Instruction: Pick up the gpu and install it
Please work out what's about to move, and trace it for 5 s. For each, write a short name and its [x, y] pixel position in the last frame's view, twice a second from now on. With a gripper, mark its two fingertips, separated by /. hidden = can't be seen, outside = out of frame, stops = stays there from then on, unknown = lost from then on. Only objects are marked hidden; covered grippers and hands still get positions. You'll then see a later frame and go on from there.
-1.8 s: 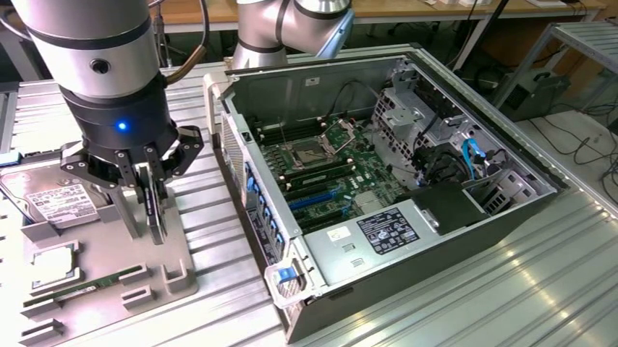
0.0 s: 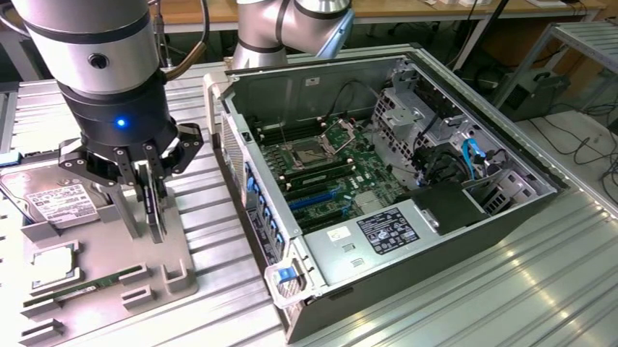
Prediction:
graphics card: [152, 201] [151, 200] [151, 200] [150, 197] [150, 194] [149, 192] [148, 190] [148, 188] [146, 185] [145, 182] [144, 178]
gripper: [161, 192]/[146, 196] [161, 192]/[145, 195] [161, 190]/[145, 194] [160, 187]/[144, 191] [159, 185]/[143, 188] [158, 183]/[142, 187] [158, 182]/[141, 185] [157, 179]/[140, 183] [156, 177]/[139, 180] [155, 173]/[138, 176] [153, 169]/[136, 172]

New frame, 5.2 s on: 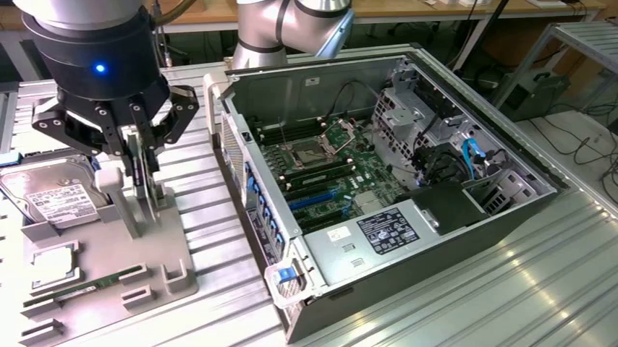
graphics card: [144, 176] [143, 171] [142, 166] [141, 162] [140, 158] [139, 154] [138, 150] [138, 148] [137, 147] stops
gripper: [153, 167]/[135, 170] [151, 162]/[134, 166] [150, 157]/[131, 161] [148, 151]/[129, 154] [146, 146]/[127, 149] [147, 144]/[127, 147] [149, 140]/[130, 143] [147, 135]/[128, 139] stops

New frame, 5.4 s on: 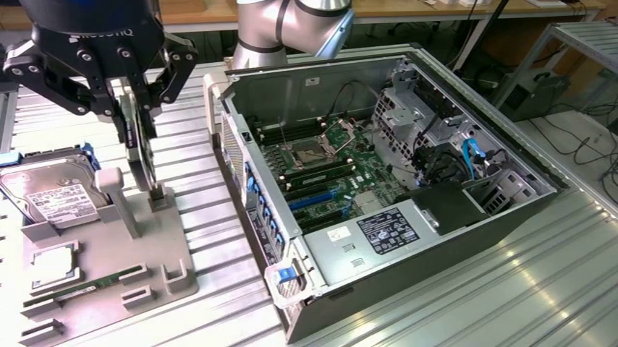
graphics card: [138, 142] [144, 141] [152, 140] [160, 138] [168, 136] [175, 134] [182, 133] [188, 131] [194, 130] [201, 129] [210, 127]
gripper: [149, 133]/[130, 137] [156, 132]/[137, 135] [165, 131]/[146, 134] [171, 129]/[152, 133] [177, 128]/[158, 131] [184, 127]/[166, 130] [192, 126]/[174, 129] [197, 125]/[179, 128] [202, 124]/[184, 127] [208, 123]/[191, 126] [217, 121]/[200, 124]

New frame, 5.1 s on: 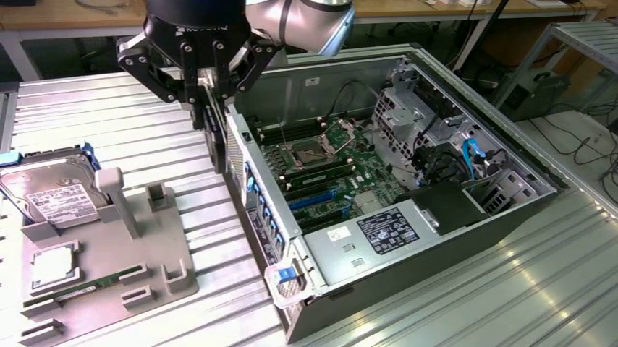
graphics card: [211, 126] [224, 124] [241, 121] [266, 116] [291, 112] [316, 108] [329, 106] [334, 105] [341, 103] [347, 101] [352, 100]
gripper: [219, 121]/[202, 124] [223, 120]/[207, 123] [249, 116]/[233, 118] [302, 107]/[288, 109] [322, 103]/[309, 105] [328, 102]/[315, 104] [331, 101]/[319, 104] [336, 101]/[323, 103] [342, 100]/[329, 102] [349, 98]/[337, 101] [354, 98]/[342, 100]

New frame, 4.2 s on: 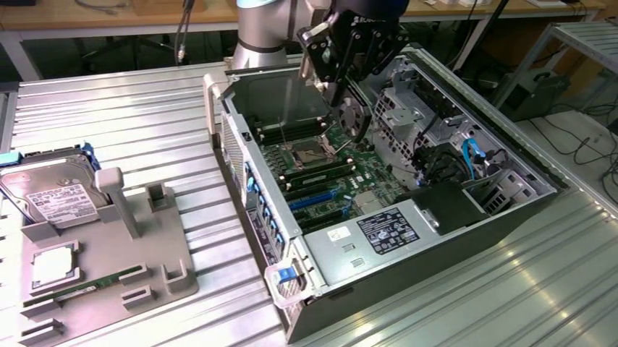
graphics card: [344, 102] [349, 101] [355, 99] [360, 98] [365, 97] [370, 96] [374, 94] stops
gripper: [345, 99]/[333, 101] [351, 98]/[339, 100] [356, 97]/[344, 99] [361, 97]/[349, 99] [365, 96]/[354, 98] [370, 95]/[359, 97] [374, 95]/[363, 96] stops

